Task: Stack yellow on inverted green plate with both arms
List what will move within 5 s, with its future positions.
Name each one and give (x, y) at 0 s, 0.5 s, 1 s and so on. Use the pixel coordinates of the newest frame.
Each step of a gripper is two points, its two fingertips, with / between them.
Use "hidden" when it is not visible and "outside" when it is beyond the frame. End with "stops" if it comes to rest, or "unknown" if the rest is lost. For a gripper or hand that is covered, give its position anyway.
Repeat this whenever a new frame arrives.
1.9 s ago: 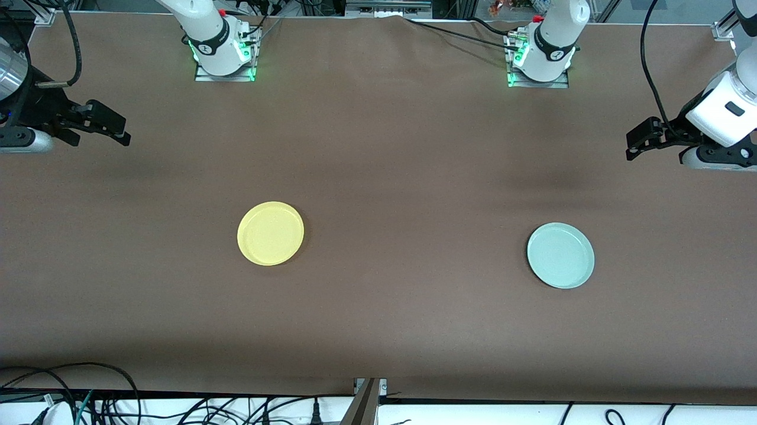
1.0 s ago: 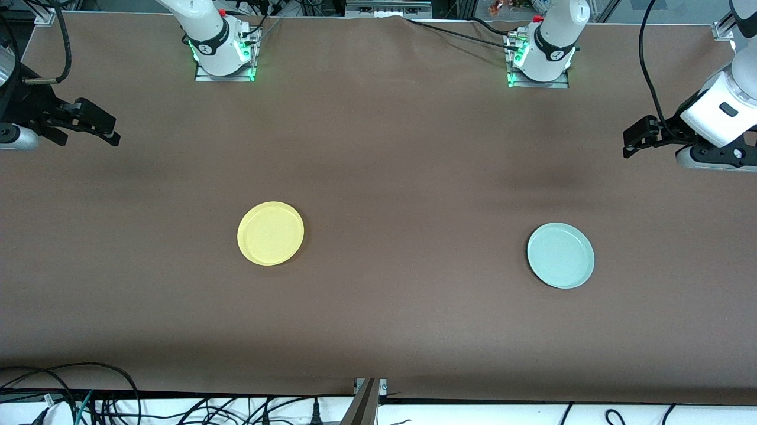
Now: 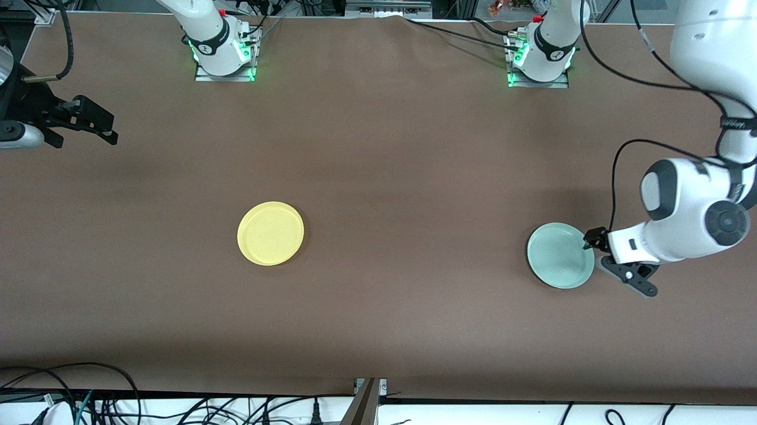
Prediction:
pale green plate: (561, 255) (561, 255) (560, 256) (557, 261) (543, 256) (519, 243) (485, 239) (463, 231) (445, 221) (423, 218) (413, 216)
robot's left gripper: (586, 247)/(617, 268) (572, 265)/(600, 286) (576, 270)/(591, 282) (584, 283)/(585, 284) (574, 277)/(575, 278) (530, 256)/(531, 256) (496, 242)/(497, 243) (467, 228)/(467, 228) (446, 209)/(447, 209) (383, 198)/(402, 202) (372, 217)/(405, 217)

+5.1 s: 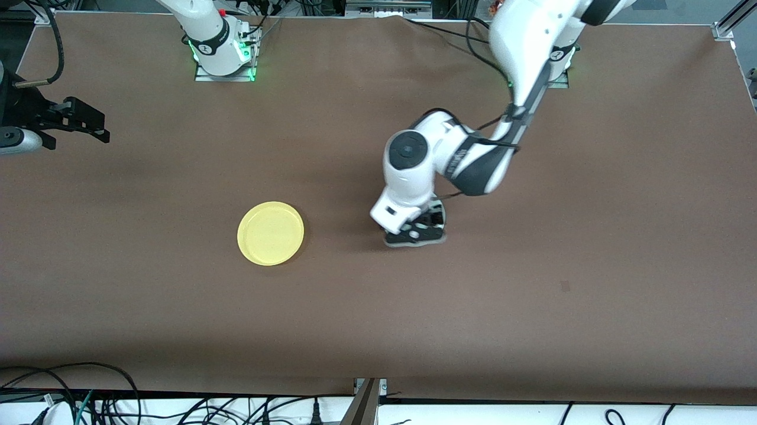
yellow plate: (271, 233) (271, 233) (271, 233) (271, 233) (271, 233) (271, 233) (285, 242) (338, 238) (405, 217) (416, 213) (415, 214)
robot's left gripper: (392, 229)/(427, 226) (492, 238)/(534, 237) (583, 203)/(632, 205) (645, 170)/(692, 166) (643, 160)/(692, 161) (643, 158)/(692, 160) stops
robot's right gripper: (57, 144)/(106, 138) (57, 144)/(106, 138) (91, 168)/(137, 161) (185, 233)/(218, 229) (216, 232)/(244, 229) (228, 235)/(245, 233) (250, 242)/(250, 242) (300, 235)/(301, 235) (375, 211)/(375, 211) (383, 209)/(384, 209) (381, 210)/(383, 210)

